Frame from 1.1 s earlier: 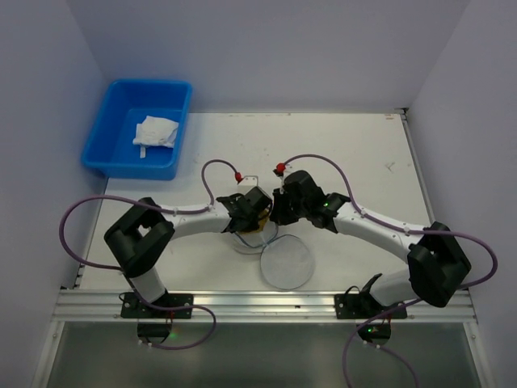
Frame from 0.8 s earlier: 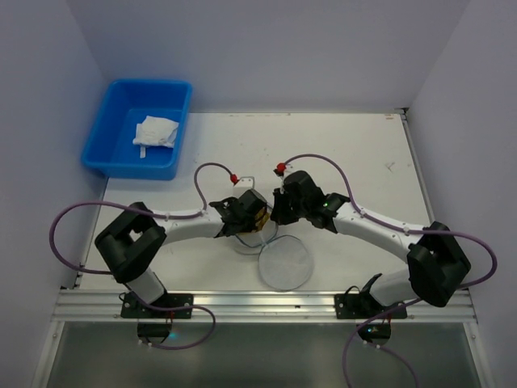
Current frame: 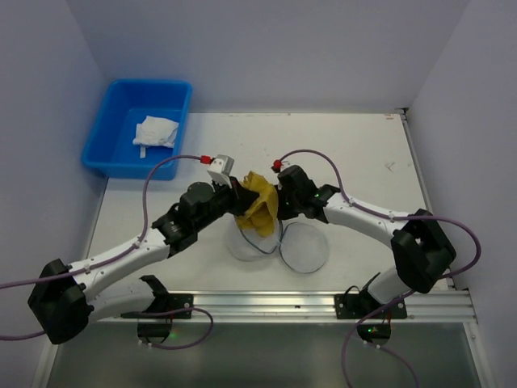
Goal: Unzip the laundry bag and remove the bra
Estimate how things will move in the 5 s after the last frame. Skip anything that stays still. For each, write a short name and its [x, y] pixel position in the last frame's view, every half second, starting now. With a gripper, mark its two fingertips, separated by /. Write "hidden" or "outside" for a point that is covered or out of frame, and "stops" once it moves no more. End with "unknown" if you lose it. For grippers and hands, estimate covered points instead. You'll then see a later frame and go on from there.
white mesh laundry bag: [275, 238] [277, 243] [277, 243] [276, 238] [273, 229] [272, 225] [274, 226] [269, 225] [277, 220] [280, 225] [276, 231]
yellow bra: [258, 204] [189, 102] [141, 132] [136, 143] [135, 150] stops
robot's left gripper: [257, 192]/[257, 192] [177, 93]/[177, 93] [125, 123]/[125, 123] [114, 140]/[134, 125] [184, 155]/[207, 150] [214, 225]/[233, 221] [221, 235]/[233, 232] [224, 233]/[226, 233] [244, 222]/[244, 222] [261, 227]/[261, 227] [255, 231]/[256, 231]
robot's right gripper: [275, 214]/[275, 214] [279, 221]/[279, 221] [279, 221]/[279, 221] [279, 221]/[279, 221] [266, 203]/[271, 201] [298, 206]/[321, 208] [314, 222]/[331, 229] [316, 228]/[316, 228] [309, 198]/[309, 198] [268, 215]/[268, 215] [254, 235]/[254, 235]

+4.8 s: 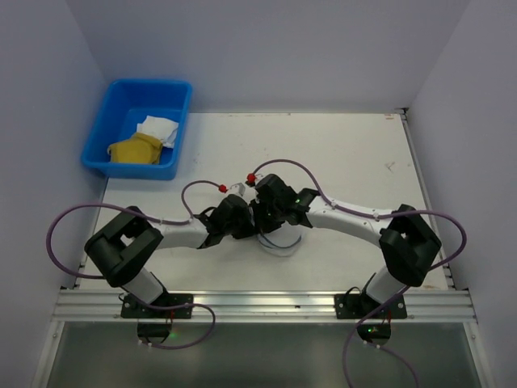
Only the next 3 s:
robot's left gripper: [259, 230]/[259, 230] [240, 235]/[247, 232] [207, 238]/[225, 229] [195, 223]/[218, 214] [171, 195]/[197, 183] [97, 175]/[130, 160] [59, 201]/[95, 187]
robot's right gripper: [256, 231]/[256, 231] [249, 240]/[249, 240] [249, 246]/[251, 245] [235, 225]/[254, 215] [330, 158]/[357, 164] [402, 169]/[438, 179] [408, 195]/[445, 199]

